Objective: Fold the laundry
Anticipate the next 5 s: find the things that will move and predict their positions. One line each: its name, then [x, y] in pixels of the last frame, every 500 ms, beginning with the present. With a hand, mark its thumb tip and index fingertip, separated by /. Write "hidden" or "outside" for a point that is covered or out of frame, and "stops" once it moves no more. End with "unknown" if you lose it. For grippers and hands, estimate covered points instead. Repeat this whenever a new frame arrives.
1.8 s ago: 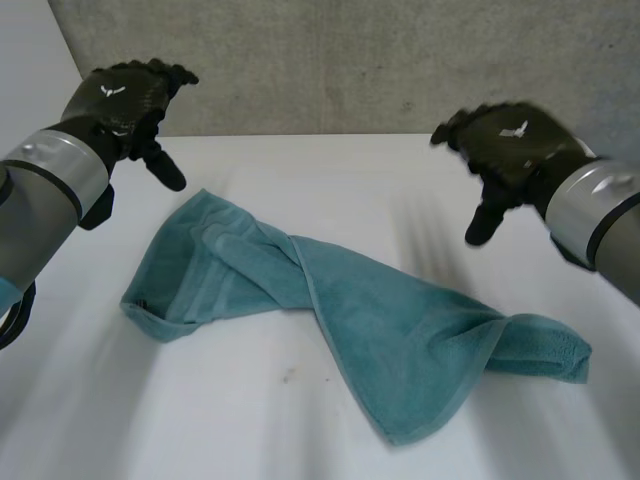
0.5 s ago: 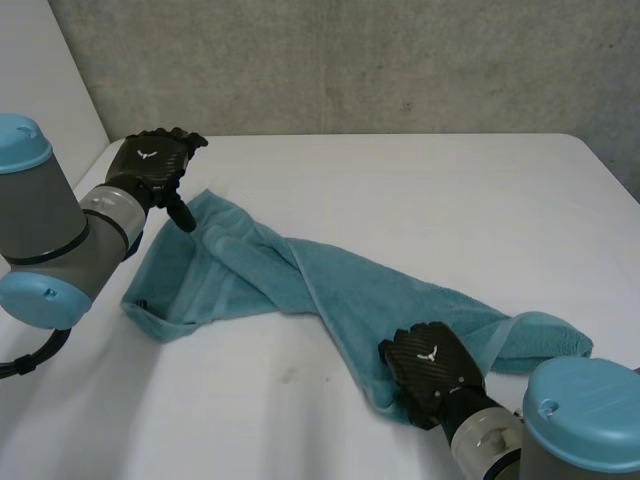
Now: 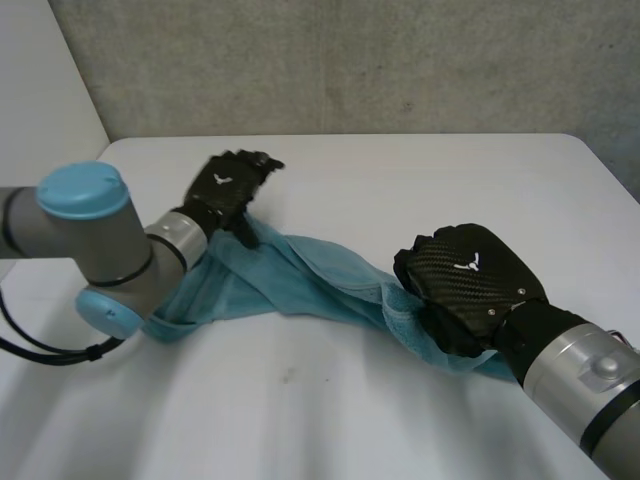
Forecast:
teal towel: [340, 288] [352, 243] [285, 266] [244, 283] [242, 287] [242, 287] [242, 287] [242, 285] [232, 251] [188, 257] [176, 269]
left robot hand: [253, 244]/[281, 166] [256, 187]/[270, 164] [240, 294]/[255, 248] [214, 324]/[234, 262] [199, 280]/[229, 222] [216, 278]/[245, 242] [219, 274]/[246, 239] [223, 269]/[250, 236] [177, 202]/[195, 169] [129, 159]/[137, 129] [98, 150]/[110, 119]
right robot hand: [430, 328]/[405, 281] [479, 185]/[466, 160] [448, 250]/[423, 187] [428, 303]/[394, 219] [424, 329]/[388, 248] [423, 345]/[385, 265] [425, 338]/[389, 260] [427, 337]/[392, 260] [364, 316]/[338, 237] [286, 339]/[267, 260] [263, 326]/[250, 286]

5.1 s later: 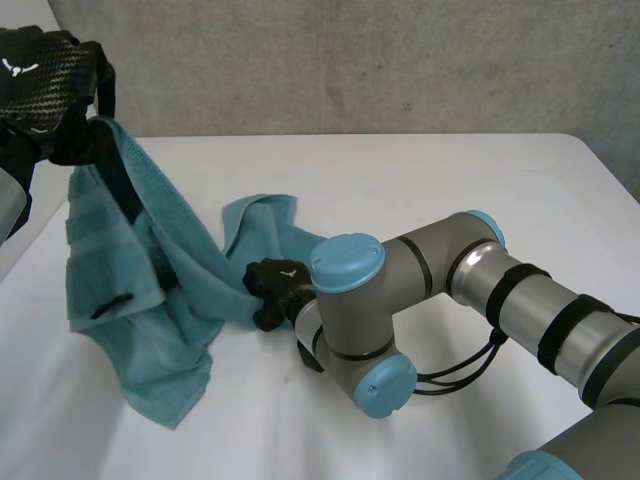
teal towel: [176, 271] [258, 290] [314, 291] [333, 266] [351, 241] [353, 238] [351, 240] [358, 258] [366, 276] [370, 286] [360, 259]
left robot hand: [92, 149]/[106, 118] [148, 218]/[159, 196] [182, 254]/[191, 237] [184, 240]/[191, 220] [185, 225]/[191, 204] [186, 234]/[193, 212] [188, 248]/[195, 226] [173, 248]/[180, 227] [157, 247]/[164, 228] [147, 249]/[154, 231] [154, 259]/[164, 239]
right robot hand: [261, 321]/[249, 291] [368, 289]/[345, 258] [441, 273]/[414, 236] [465, 280]/[441, 232] [488, 287]/[468, 227] [491, 277]/[476, 234] [489, 264]/[480, 245] [536, 265]/[523, 246] [583, 267]/[566, 248] [619, 267]/[598, 248] [606, 262]/[591, 241]

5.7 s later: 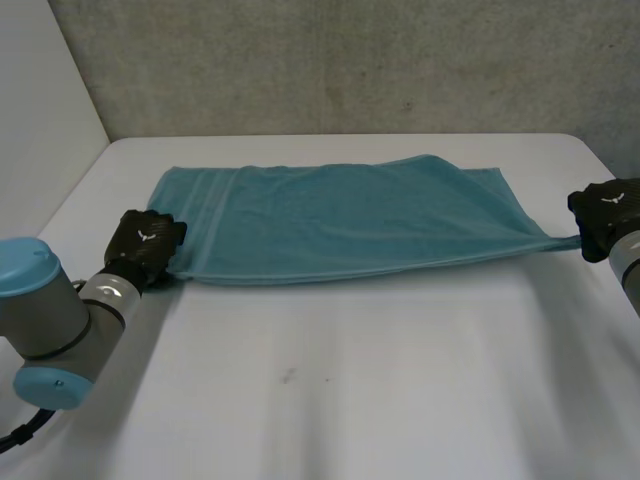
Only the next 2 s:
teal towel: [345, 222] [345, 251] [346, 279] [345, 267] [345, 260]
left robot hand: [165, 274]/[177, 251] [135, 284]/[153, 258] [106, 293]/[129, 266] [142, 238]/[160, 213] [153, 233]/[176, 176]
right robot hand: [589, 255]/[580, 231] [611, 277]/[599, 253] [634, 299]/[618, 276] [576, 243]/[561, 215] [563, 240]/[547, 181]

